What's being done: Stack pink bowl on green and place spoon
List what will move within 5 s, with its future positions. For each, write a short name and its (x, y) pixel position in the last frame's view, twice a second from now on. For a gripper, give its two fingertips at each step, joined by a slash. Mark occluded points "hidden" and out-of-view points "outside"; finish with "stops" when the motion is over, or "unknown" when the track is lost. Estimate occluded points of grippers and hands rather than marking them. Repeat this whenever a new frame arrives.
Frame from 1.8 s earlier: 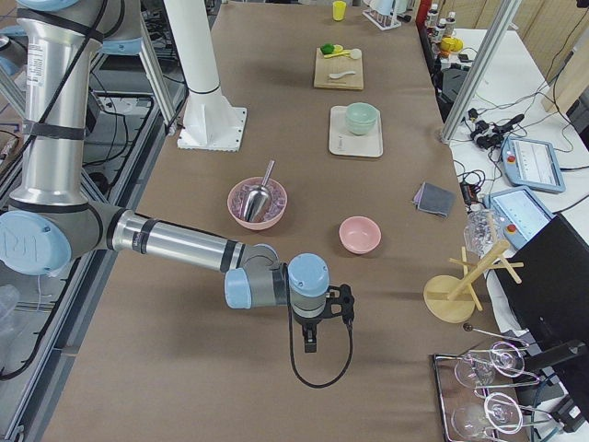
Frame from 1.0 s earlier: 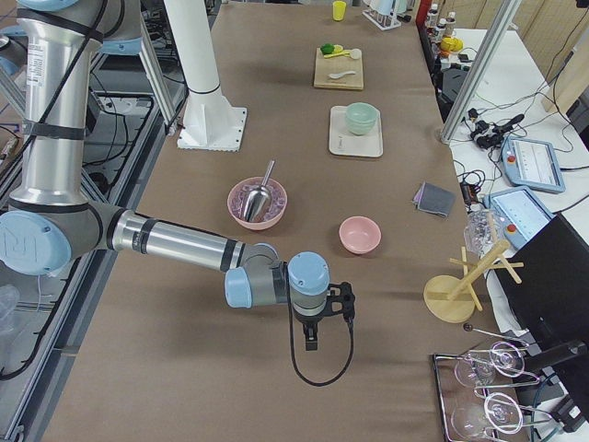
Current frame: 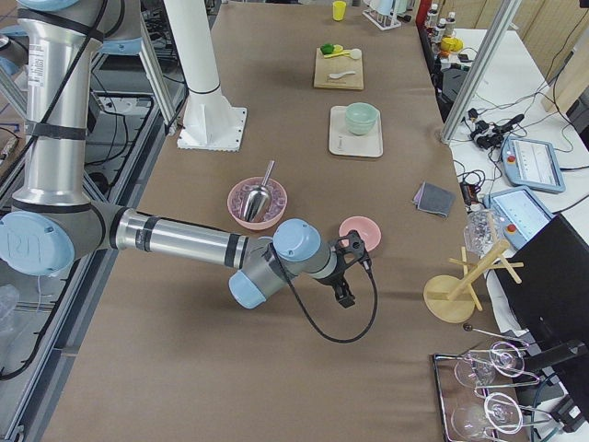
small pink bowl: (360, 235) (360, 235) (360, 235) (360, 235) (360, 235) (364, 206) (369, 167) (369, 127) (366, 102) (364, 105) (362, 108)
robot's right gripper: (339, 268)/(352, 298) (348, 244)/(364, 270) (353, 240)/(363, 265) (357, 237)/(361, 261) (357, 247)/(359, 259) (365, 232)/(365, 234) (376, 184)/(376, 185) (371, 138)/(371, 138) (362, 111)/(362, 112) (360, 114)/(360, 115) (361, 118)/(361, 119)

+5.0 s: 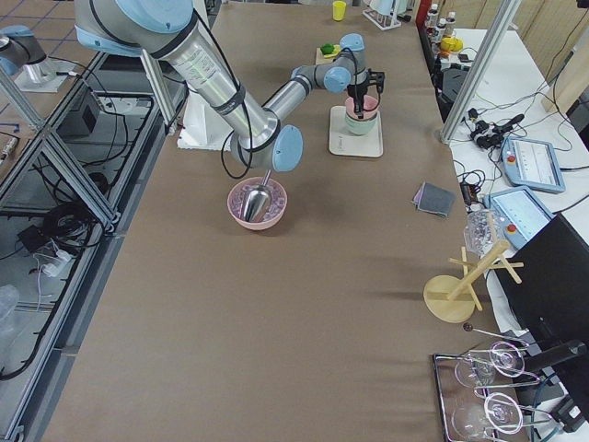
robot's left gripper: outside outside outside outside outside (345, 2)/(341, 8) (352, 33)/(352, 41) (353, 61)/(354, 70) (349, 71)/(350, 76) stops
robot's right gripper: (361, 118)/(361, 119) (361, 120)/(361, 121) (361, 121)/(361, 123) (361, 117)/(360, 126) (366, 112)/(366, 127) (372, 135)/(375, 152) (375, 179)/(383, 197) (371, 220)/(381, 243) (365, 251)/(372, 278) stops

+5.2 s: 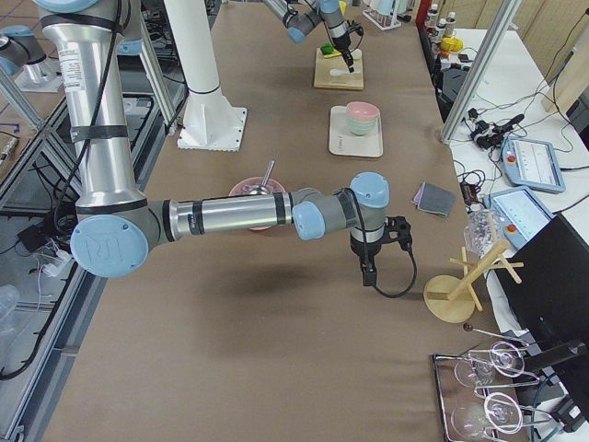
white spoon: (342, 72) (351, 84) (360, 95) (369, 107) stops
robot's left gripper: (352, 72)/(352, 73) (375, 80)/(376, 80) (375, 100)/(376, 100) (370, 104)/(374, 103) (353, 89)/(364, 90) (336, 57)/(338, 66) (345, 20)/(339, 31) outside/(335, 3) outside outside outside
robot's right gripper: (361, 257)/(367, 284) (355, 265)/(360, 293) (353, 267)/(358, 295) (353, 267)/(357, 295) (351, 269)/(356, 297) (349, 271)/(353, 299) (340, 279)/(342, 308) (330, 295)/(329, 326) (318, 297)/(317, 330) (313, 299)/(312, 332) (311, 300)/(310, 333)

